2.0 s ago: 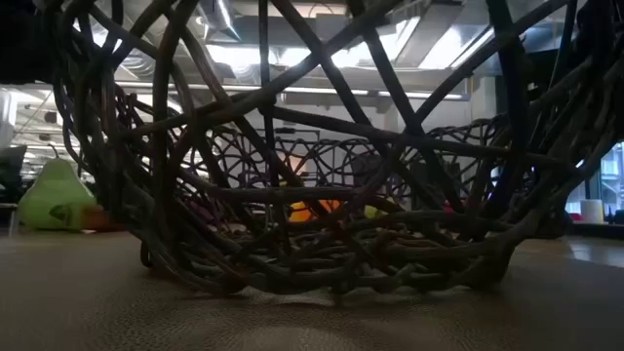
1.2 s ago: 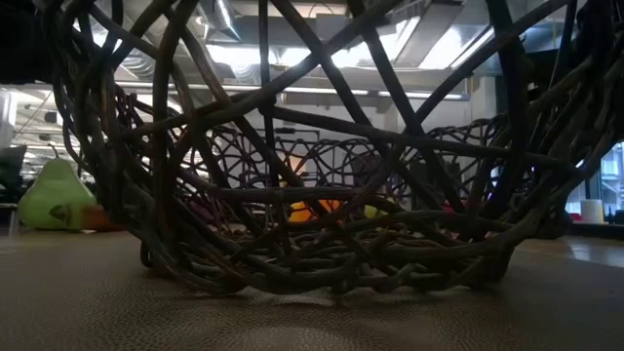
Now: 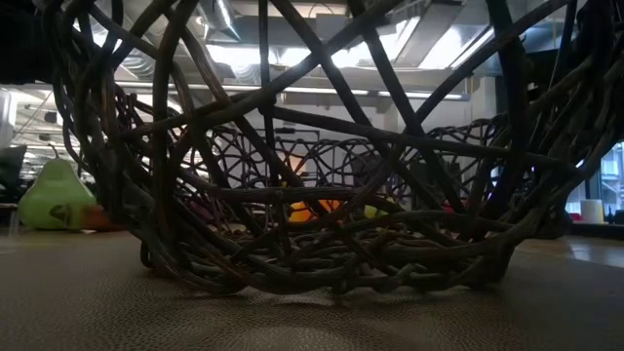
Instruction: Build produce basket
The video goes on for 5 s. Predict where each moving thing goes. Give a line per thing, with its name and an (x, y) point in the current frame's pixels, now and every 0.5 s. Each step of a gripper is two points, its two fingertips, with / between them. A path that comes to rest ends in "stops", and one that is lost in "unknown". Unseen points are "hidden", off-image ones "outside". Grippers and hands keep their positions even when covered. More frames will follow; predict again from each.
left gripper: outside (90, 41)/(109, 41) (95, 41)/(115, 41) (97, 58)/(116, 58) (99, 76)/(116, 76) (102, 77)/(121, 76) (96, 83)/(115, 82) (65, 98)/(85, 98) (40, 114)/(61, 116) (30, 137)/(49, 139) (37, 145)/(55, 146)
right gripper: outside outside outside outside (527, 75)/(544, 75) (509, 68)/(526, 66) stops

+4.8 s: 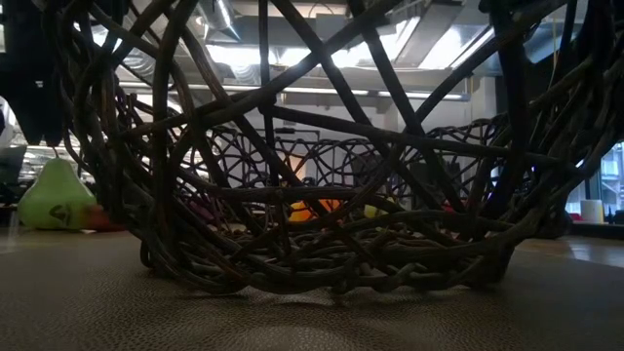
green pear: (57, 197) (57, 197) (57, 197) (57, 197) (57, 197) (57, 197) (65, 179) (87, 150) (172, 85) (256, 46) (283, 76)
left gripper: (33, 144)/(53, 146) (44, 146)/(59, 146) (44, 146)/(59, 147) (44, 148)/(60, 149) (46, 149)/(60, 151) (51, 150)/(58, 150) (64, 131)/(71, 132) (89, 102)/(97, 103) (151, 47)/(159, 48) outside (282, 13)/(290, 14)
right gripper: (507, 68)/(524, 66) (507, 68)/(524, 66) (507, 68)/(524, 66) (507, 68)/(524, 66) (507, 68)/(524, 66) (507, 68)/(524, 66) (507, 68)/(524, 66) (506, 68)/(523, 66) (504, 65)/(521, 63) (504, 53)/(521, 51) outside

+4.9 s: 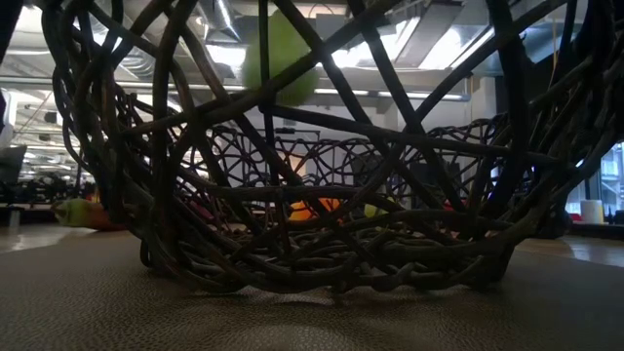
green pear: (280, 63) (296, 127) (308, 177) (308, 178) (308, 180) (310, 181) stops
left gripper: (276, 1)/(285, 2) (305, 61)/(313, 62) (329, 110)/(335, 110) (327, 113)/(335, 114) (319, 106)/(329, 108) (297, 63)/(308, 61) (285, 37)/(295, 33) outside outside outside outside

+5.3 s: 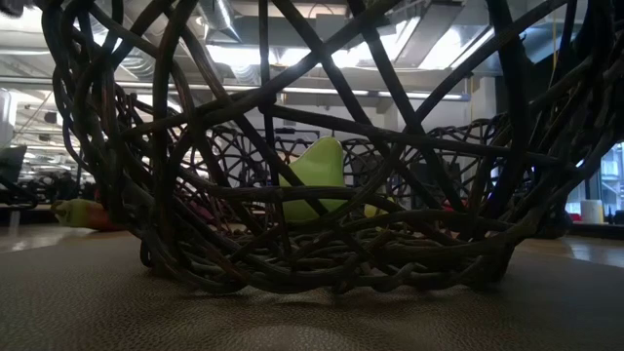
green pear: (312, 182) (312, 182) (312, 182) (312, 182) (312, 182) (312, 182) (312, 182) (312, 182) (335, 185) (346, 187) (347, 188)
dark mangosteen with green cap: hidden hidden hidden hidden (84, 45) (260, 70) (235, 162) (221, 189) (239, 191) (257, 193) (263, 195)
left gripper: outside outside outside outside outside (252, 20)/(263, 20) (240, 121)/(250, 119) (223, 146)/(234, 145) (243, 150)/(256, 149) (253, 152)/(266, 149) (250, 138)/(267, 134)

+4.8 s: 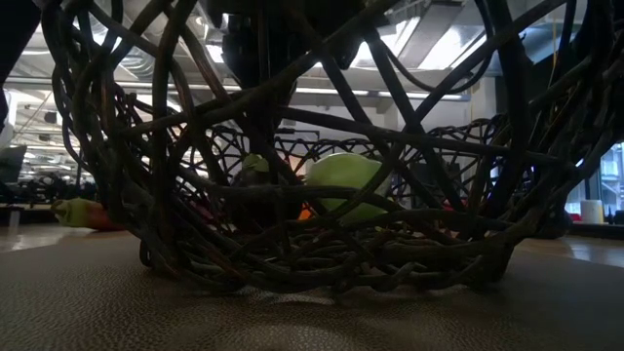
left gripper: (253, 151)/(267, 147) (246, 119)/(266, 113) (244, 41)/(259, 37) (237, 42)/(248, 40) (247, 45)/(257, 43) (264, 39)/(284, 43) (268, 36)/(296, 43) stops
right gripper: outside outside outside (500, 55)/(519, 55) (496, 57)/(516, 57) (492, 59)/(515, 59) (493, 60)/(515, 60) (494, 65)/(516, 65) (495, 71)/(518, 71) (492, 78)/(517, 78) (492, 112)/(521, 110)

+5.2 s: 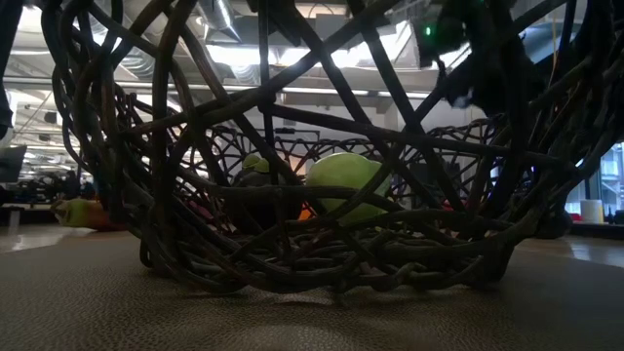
dark mangosteen with green cap: (263, 195) (263, 195) (263, 195) (263, 195) (263, 195) (263, 195) (263, 195) (263, 195) (263, 195) (265, 179) (267, 183)
dark purple round fruit: (546, 214) (546, 214) (546, 214) (544, 214) (536, 203) (487, 138) (459, 100) (437, 73) (421, 89) (424, 151) (427, 151)
dark wicker basket: (336, 144) (336, 144) (336, 144) (336, 144) (336, 144) (336, 144) (336, 144) (336, 144) (336, 144) (354, 127) (345, 131)
right gripper: (492, 132)/(525, 129) (507, 177)/(546, 174) (522, 207)/(562, 201) (527, 220)/(560, 216) (519, 209)/(553, 205) (472, 147)/(507, 142) (447, 114)/(476, 104) (429, 91)/(451, 76) (416, 109)/(432, 91) (417, 167)/(434, 153) (417, 167)/(436, 152)

